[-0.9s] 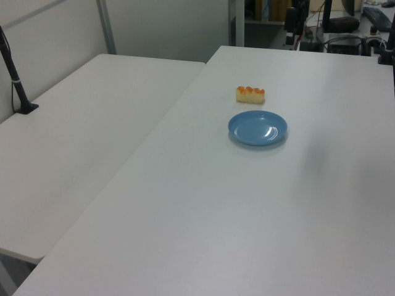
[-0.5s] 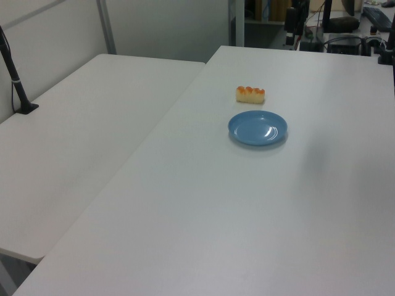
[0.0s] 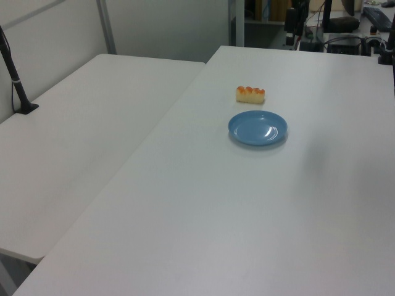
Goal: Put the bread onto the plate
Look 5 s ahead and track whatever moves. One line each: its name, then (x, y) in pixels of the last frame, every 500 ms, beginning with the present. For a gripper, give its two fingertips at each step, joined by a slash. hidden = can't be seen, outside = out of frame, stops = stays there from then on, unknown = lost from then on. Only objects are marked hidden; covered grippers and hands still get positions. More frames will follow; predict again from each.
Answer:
golden-topped bread: (251, 95) (251, 95) (251, 95) (251, 95) (251, 95) (250, 95) (249, 91) (259, 93) (265, 118) (266, 125) (266, 127)
gripper: (299, 36)/(290, 46) (299, 35)/(291, 45) (288, 37)/(279, 47) (269, 63)/(259, 74) (263, 78)/(253, 90) (259, 88)/(252, 96) (254, 86)/(251, 89) (266, 88)/(264, 91) (271, 113)/(269, 116) (268, 112)/(262, 119) (275, 92)/(264, 104)

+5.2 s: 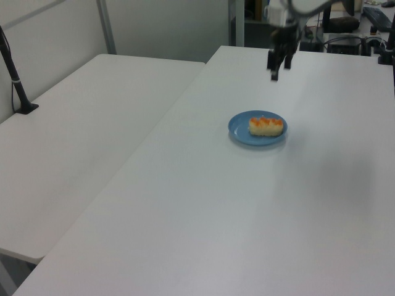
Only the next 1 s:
gripper: (286, 72)/(274, 84) (319, 24)/(308, 34) (316, 26)/(307, 36)

